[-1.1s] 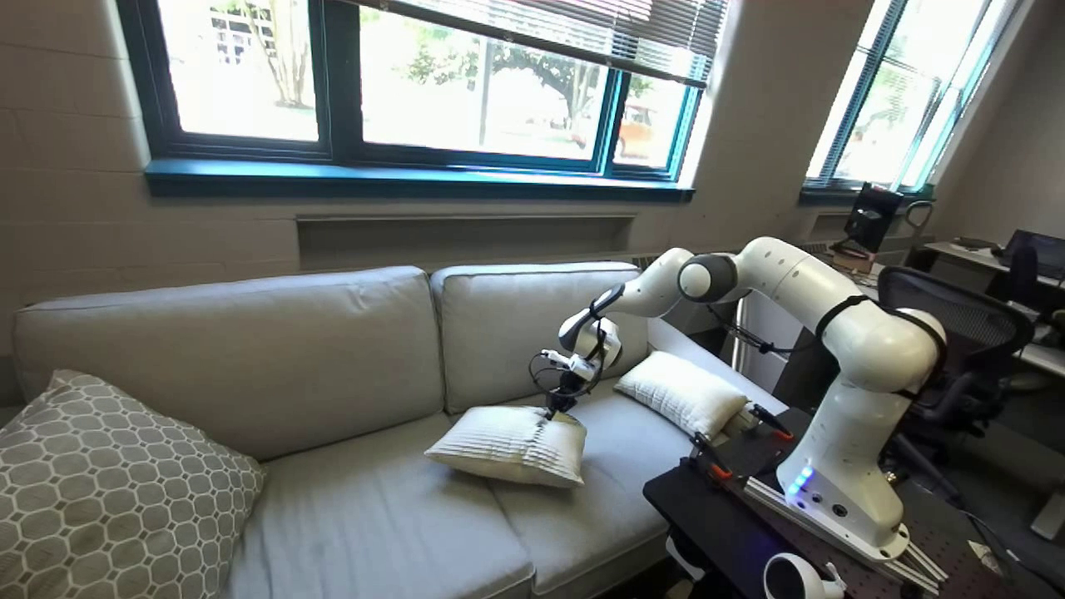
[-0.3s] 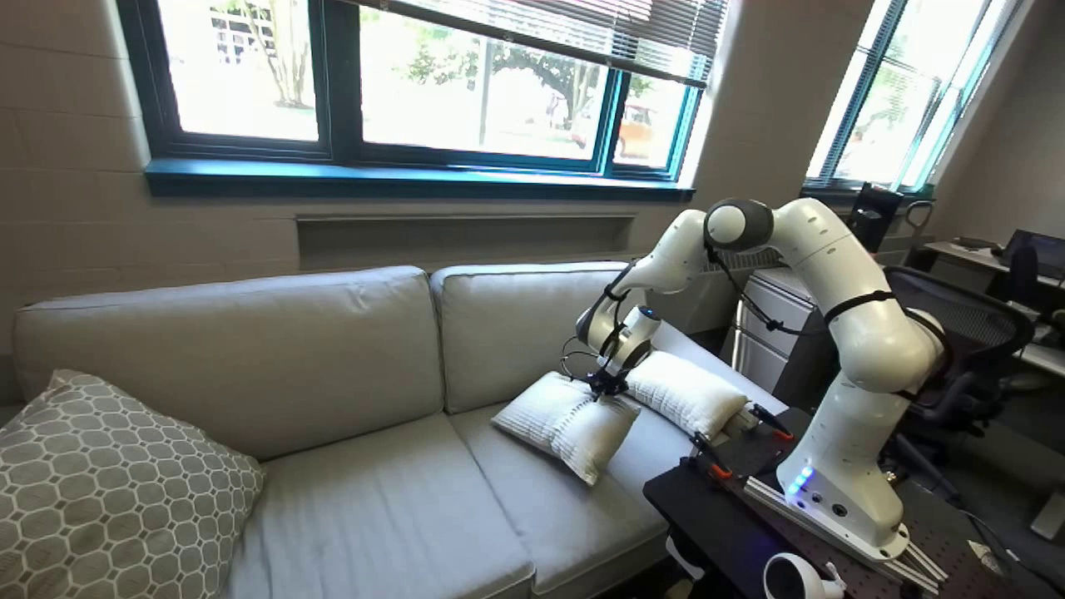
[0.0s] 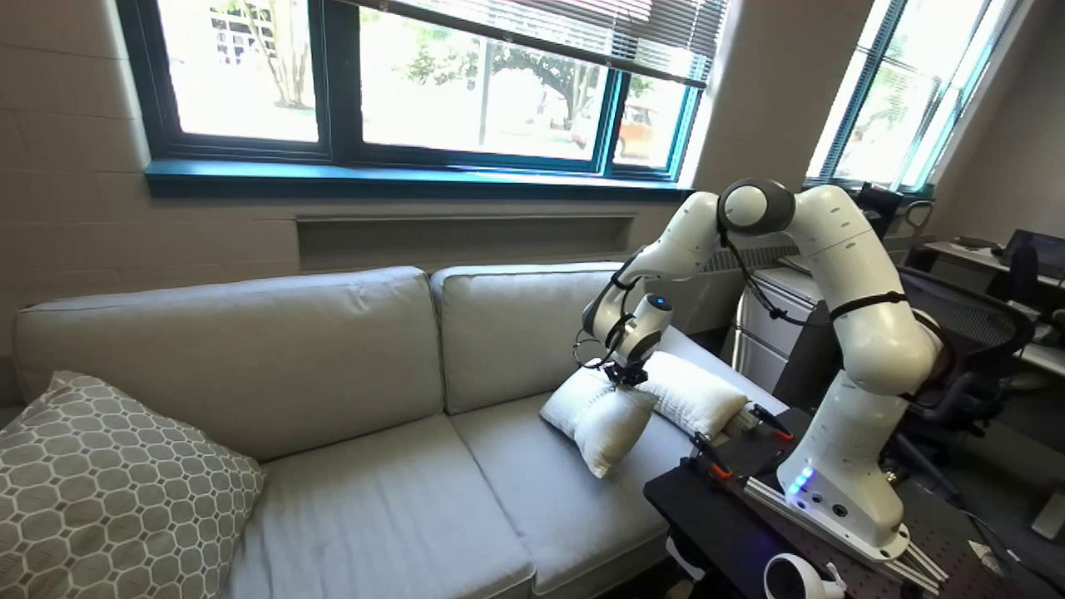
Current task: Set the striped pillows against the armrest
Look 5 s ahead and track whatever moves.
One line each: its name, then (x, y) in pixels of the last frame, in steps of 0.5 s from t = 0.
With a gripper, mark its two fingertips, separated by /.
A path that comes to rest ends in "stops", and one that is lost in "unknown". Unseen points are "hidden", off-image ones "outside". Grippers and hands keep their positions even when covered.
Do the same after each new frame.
white striped pillow: (599, 418) (652, 397) (670, 392) (665, 378) (651, 364) (648, 375) (648, 391) (650, 396) (659, 396) stops
gripper: (614, 388)/(617, 388) (662, 368)/(664, 369) (681, 362)/(684, 362) (677, 347)/(679, 348) (657, 331)/(659, 331) (660, 340)/(662, 340) (657, 373)/(659, 373) (662, 373)/(664, 373) (684, 382)/(688, 382) (683, 388)/(702, 386) (680, 379)/(708, 378)

